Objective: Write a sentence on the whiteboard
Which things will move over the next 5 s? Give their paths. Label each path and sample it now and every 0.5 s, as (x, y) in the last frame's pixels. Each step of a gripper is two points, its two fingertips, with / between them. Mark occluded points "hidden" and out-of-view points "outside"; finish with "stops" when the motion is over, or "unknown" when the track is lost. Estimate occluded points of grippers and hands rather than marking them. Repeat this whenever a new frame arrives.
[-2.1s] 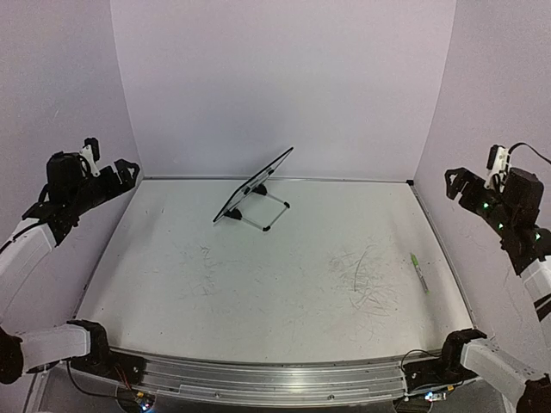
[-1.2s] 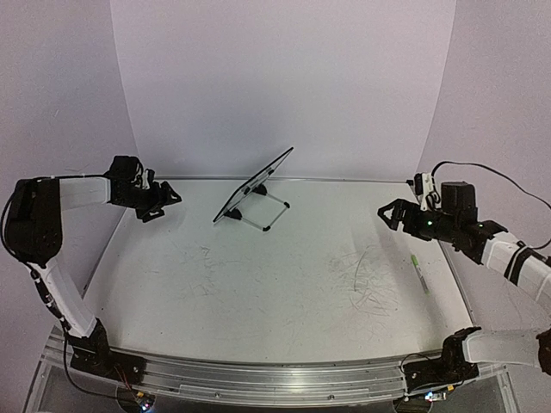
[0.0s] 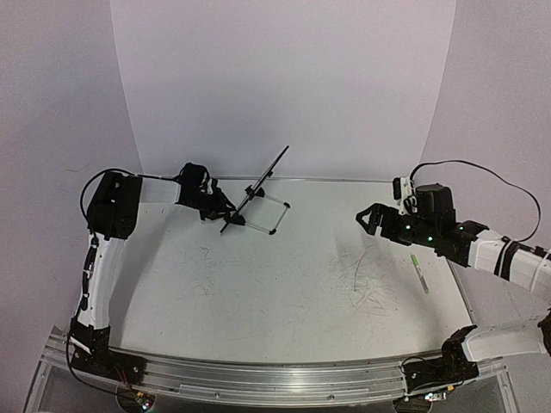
small whiteboard on stand: (256, 193) (283, 206) (290, 209) (291, 209) (291, 209) (294, 208) (294, 208) (294, 208) (294, 208) (298, 208) (304, 207)
left gripper: (231, 215)/(236, 209) (261, 248)/(265, 244) (295, 267)/(294, 261) (249, 234)/(249, 230) (257, 239)/(255, 230) (259, 234)/(257, 228) (272, 247)/(273, 239) (276, 250)/(277, 242) (281, 250)/(281, 244) (297, 254)/(296, 248) (299, 261)/(300, 254)
right gripper: (356, 219)/(357, 215) (353, 221)/(355, 218) (356, 227)/(357, 223) (337, 229)/(338, 225) (353, 220)/(355, 216) (360, 222)/(362, 217) (349, 234)/(350, 231) (319, 233)/(320, 229) (316, 224)/(318, 220) (336, 216)/(338, 211) (350, 218)/(352, 214)

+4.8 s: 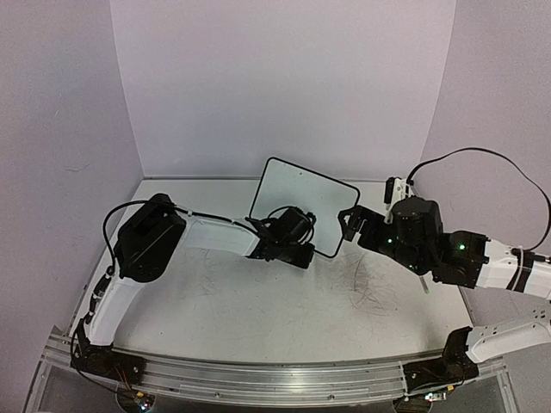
small whiteboard on stand: (304, 207) (304, 207) (304, 207) (303, 207) (302, 206) (297, 206) (290, 225) (283, 248) (287, 255) (292, 255) (293, 255)
left gripper: (311, 255)/(311, 249) (281, 252)/(282, 245) (246, 222)/(246, 217) (221, 210)/(221, 206) (200, 203)/(200, 200) (194, 201)/(194, 197) (209, 197)/(208, 193) (220, 187)/(219, 184) (224, 185)/(223, 181) stops
right gripper: (338, 217)/(340, 213) (338, 227)/(340, 222) (299, 250)/(303, 242) (292, 254)/(297, 247) (296, 251)/(302, 246) (298, 252)/(305, 248) (308, 270)/(313, 266) (317, 290)/(320, 284) (324, 297)/(326, 289) (339, 278)/(341, 271) (381, 261)/(384, 255)

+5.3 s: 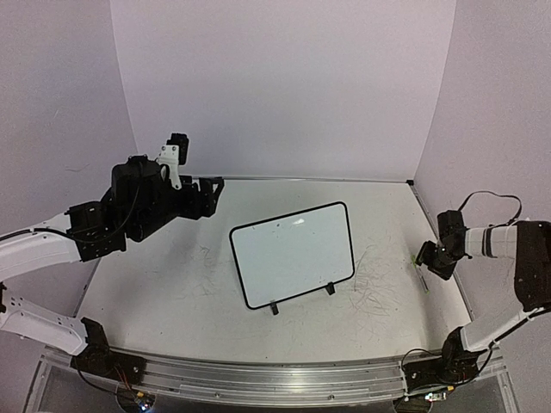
white marker pen: (420, 274) (420, 274) (420, 274) (412, 255) (399, 225) (339, 248) (320, 256) (319, 254) (316, 242) (314, 204) (314, 193)
green marker cap: (414, 260) (414, 260) hidden hidden (396, 202) (327, 225) (305, 236) (304, 234) (301, 225) (288, 187) (287, 180)
left gripper: (222, 182)/(222, 179) (226, 187)/(226, 183) (232, 188)/(232, 184) (246, 187)/(245, 183) (264, 186)/(263, 181) (306, 214)/(305, 208) (312, 230)/(311, 224) (310, 236)/(310, 230) (306, 224)/(306, 218) (293, 185)/(293, 179) (292, 177)/(291, 171)
right gripper: (417, 264)/(421, 256) (416, 268)/(424, 266) (414, 267)/(420, 266) (406, 247)/(410, 245) (395, 213)/(397, 210) (331, 239)/(333, 233) (309, 248)/(312, 243) (309, 247)/(315, 238) (312, 241)/(331, 224) (325, 212)/(344, 204) (314, 194)/(316, 188)

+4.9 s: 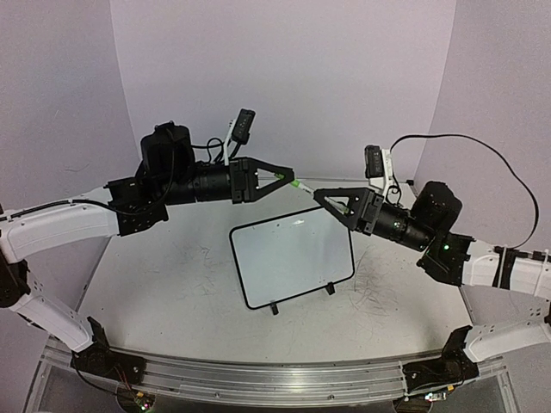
white marker pen: (315, 194) (313, 190) (309, 190) (314, 189) (331, 189) (348, 189) (352, 193) (330, 207) (309, 240) (303, 253) (303, 250)
green marker cap: (288, 180) (285, 179) (278, 178) (274, 178) hidden hidden hidden (193, 265) stops
left gripper: (293, 177)/(292, 171) (291, 176)/(289, 169) (284, 176)/(282, 169) (266, 191)/(265, 184) (236, 223)/(236, 216) (206, 255)/(207, 248) (195, 270)/(196, 259) (218, 209)/(218, 202) (267, 232)/(269, 226) (285, 261)/(288, 253) (283, 264)/(286, 257)
right gripper: (314, 197)/(316, 191) (315, 186)/(318, 179) (315, 191)/(317, 185) (322, 194)/(324, 188) (338, 194)/(341, 188) (355, 194)/(358, 188) (359, 197)/(362, 192) (337, 210)/(340, 204) (316, 240)/(317, 234) (312, 253)/(312, 244) (314, 254)/(314, 240)

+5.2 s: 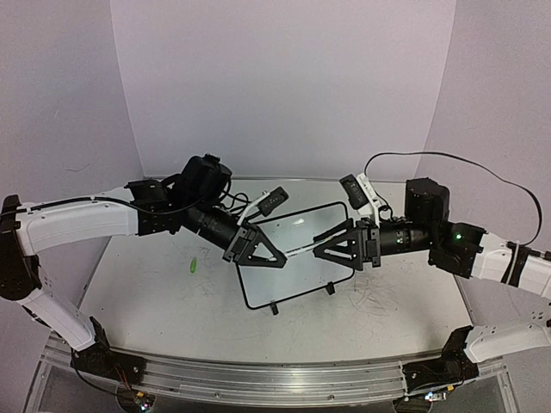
white marker pen: (302, 250) (301, 252) (300, 255) (302, 256) (302, 256) (300, 250) (329, 213) (351, 200) (359, 205) (347, 216) (327, 228)
left gripper: (282, 265)/(286, 258) (281, 268)/(284, 261) (279, 271)/(282, 264) (280, 273)/(283, 266) (281, 272)/(284, 265) (281, 268)/(281, 258) (256, 228)/(255, 220) (230, 222)/(230, 218) (231, 240)/(231, 235) (234, 245)/(234, 240) (236, 244)/(236, 239)
right gripper: (314, 254)/(314, 238) (308, 260)/(309, 247) (302, 266)/(303, 256) (296, 261)/(294, 254) (293, 262)/(291, 255) (295, 255)/(294, 248) (327, 216)/(328, 211) (349, 203)/(351, 198) (356, 207)/(359, 202) (344, 219)/(347, 213) (325, 231)/(328, 226)

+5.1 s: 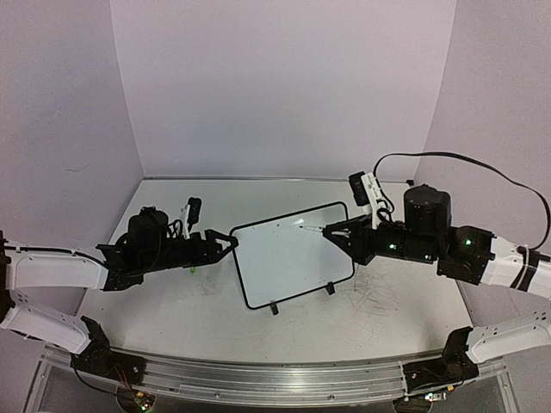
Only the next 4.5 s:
white marker pen: (325, 230) (304, 245) (292, 251) (288, 251) (288, 249) (286, 250) (279, 253) (272, 253) (268, 251) (268, 250)
right gripper: (323, 233)/(325, 228) (301, 249)/(304, 243) (289, 254)/(292, 248) (285, 254)/(288, 249) (286, 251)/(288, 246) (283, 252)/(286, 247) (277, 256)/(280, 250) (270, 255)/(273, 250) (265, 253)/(268, 248) (265, 253)/(268, 248)

